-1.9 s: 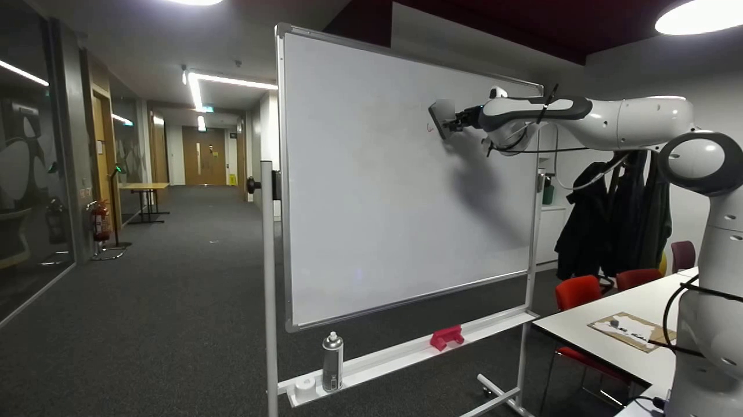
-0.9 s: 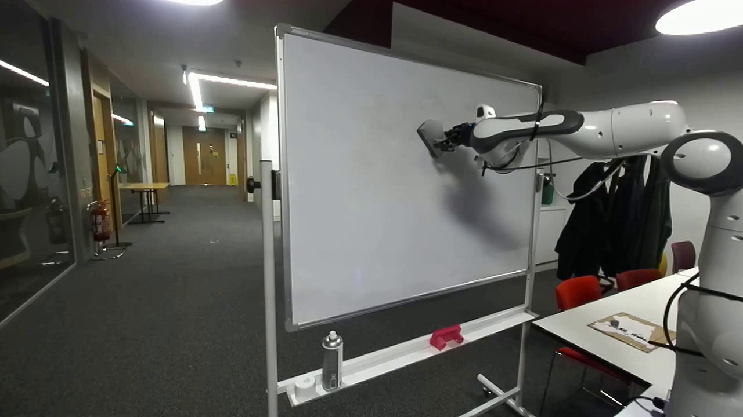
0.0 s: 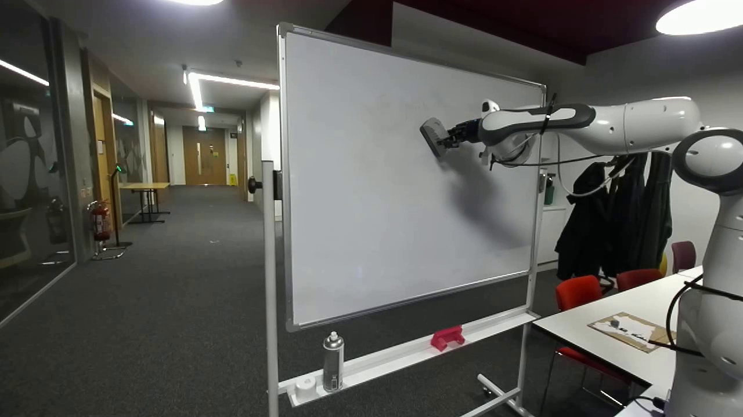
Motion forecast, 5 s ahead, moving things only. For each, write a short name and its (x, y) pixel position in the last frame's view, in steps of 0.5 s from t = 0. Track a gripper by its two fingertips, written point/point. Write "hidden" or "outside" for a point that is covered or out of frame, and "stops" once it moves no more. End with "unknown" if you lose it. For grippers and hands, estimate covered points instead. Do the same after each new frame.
grey whiteboard eraser: (434, 137) (436, 134) (442, 110) (440, 106) (434, 108) (420, 118) (408, 126) (405, 126) (408, 115) (413, 97) (406, 112)
gripper: (443, 134)/(437, 143) (445, 131)/(438, 139) (453, 106)/(445, 114) (448, 103)/(440, 112) (443, 104)/(435, 114) (426, 113)/(419, 125) (414, 121)/(409, 134) (411, 123)/(406, 136) (415, 110)/(409, 122) (424, 89)/(416, 100) (414, 107)/(408, 119)

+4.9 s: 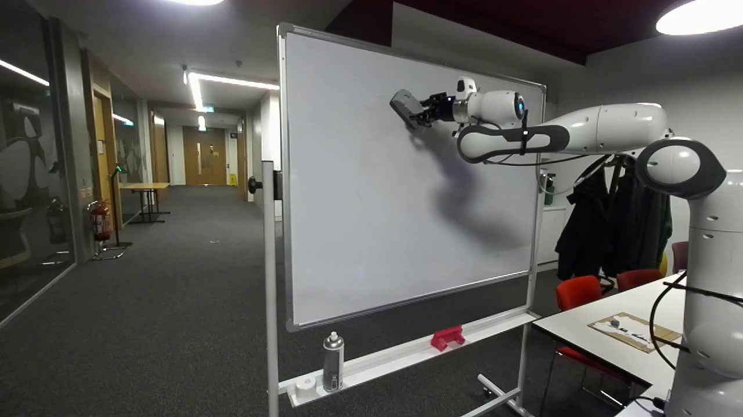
grey whiteboard eraser: (407, 109) (400, 128) (397, 132) (396, 130) (395, 130) (395, 125) (400, 115) (402, 108) (395, 106) (386, 107) (376, 118)
gripper: (416, 105)/(409, 116) (405, 125)/(401, 139) (404, 126)/(399, 139) (403, 125)/(397, 137) (403, 125)/(397, 137) (399, 123)/(393, 135) (409, 104)/(402, 117) (409, 101)/(403, 114) (403, 97)/(397, 111) (393, 100)/(387, 115) (379, 112)/(374, 128)

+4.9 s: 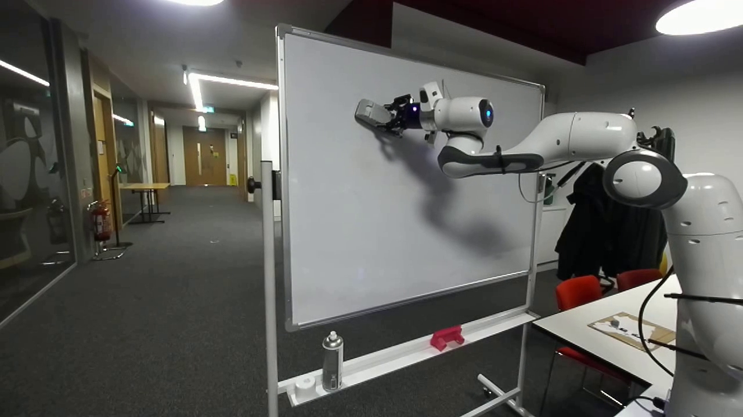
grey whiteboard eraser: (376, 117) (374, 119) (381, 108) (396, 90) (402, 86) (392, 92) (382, 107) (371, 125) (372, 126) (374, 121) (380, 122)
gripper: (381, 110)/(377, 125) (379, 112)/(374, 127) (387, 102)/(381, 116) (407, 85)/(399, 97) (410, 82)/(402, 94) (401, 88)/(393, 101) (389, 102)/(382, 115) (378, 120)/(372, 134) (378, 120)/(373, 134) (381, 115)/(375, 129) (387, 116)/(380, 129)

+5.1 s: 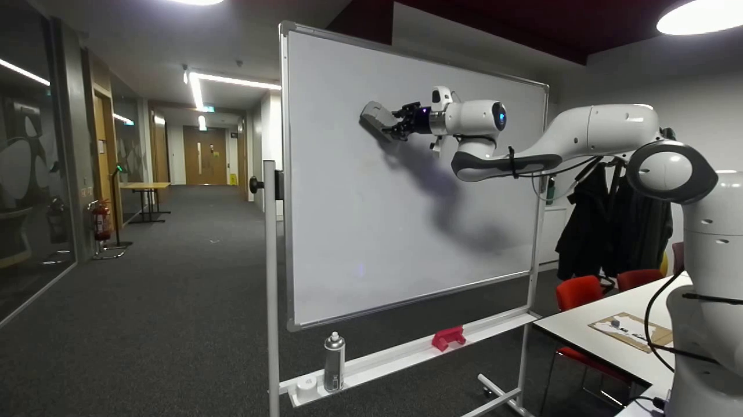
grey whiteboard eraser: (381, 122) (390, 124) (402, 130) (412, 142) (418, 150) (424, 152) (427, 157) (436, 175) (453, 199) (466, 218) (467, 220)
gripper: (388, 116)/(381, 129) (396, 120)/(389, 132) (410, 122)/(402, 133) (421, 138)/(412, 146) (429, 147)/(417, 147) (433, 150)/(421, 150) (434, 153)/(421, 152) (444, 175)/(431, 172) (460, 199)/(446, 194) (473, 219)/(459, 213) (475, 220)/(461, 214)

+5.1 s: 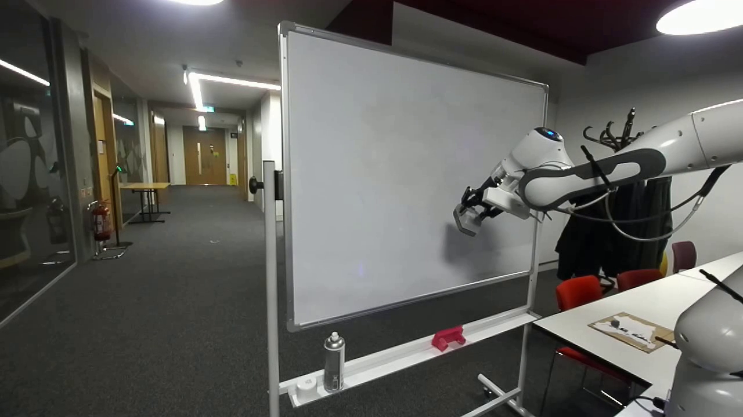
grey whiteboard eraser: (467, 220) (489, 237) (511, 254) (528, 262) (529, 265) (532, 267) (557, 284) (570, 293) (575, 297) (576, 302) (577, 310)
gripper: (474, 220)/(461, 214) (490, 233)/(475, 229) (517, 251)/(503, 251) (536, 258)/(524, 260) (536, 261)/(525, 262) (538, 263)/(526, 264) (562, 280)/(552, 283) (579, 293)/(569, 296) (581, 294)/(571, 297) (583, 296)/(573, 300) (583, 304)/(576, 309)

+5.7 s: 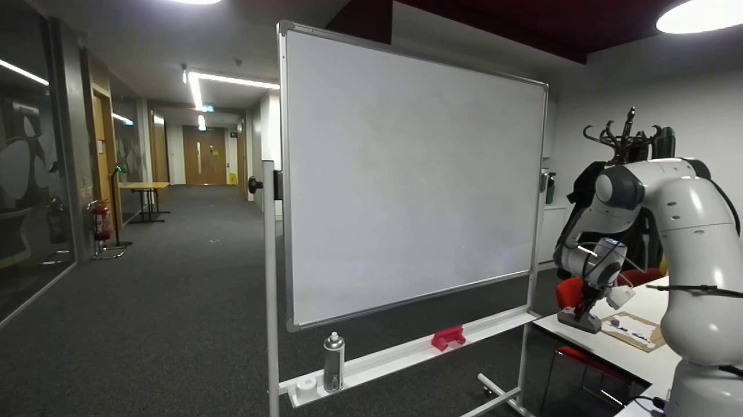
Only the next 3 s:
gripper: (584, 315)/(578, 321) (585, 324)/(580, 330) (577, 322)/(570, 328) (580, 320)/(570, 328) (584, 297)/(572, 304) (583, 285)/(573, 293) (584, 287)/(573, 295)

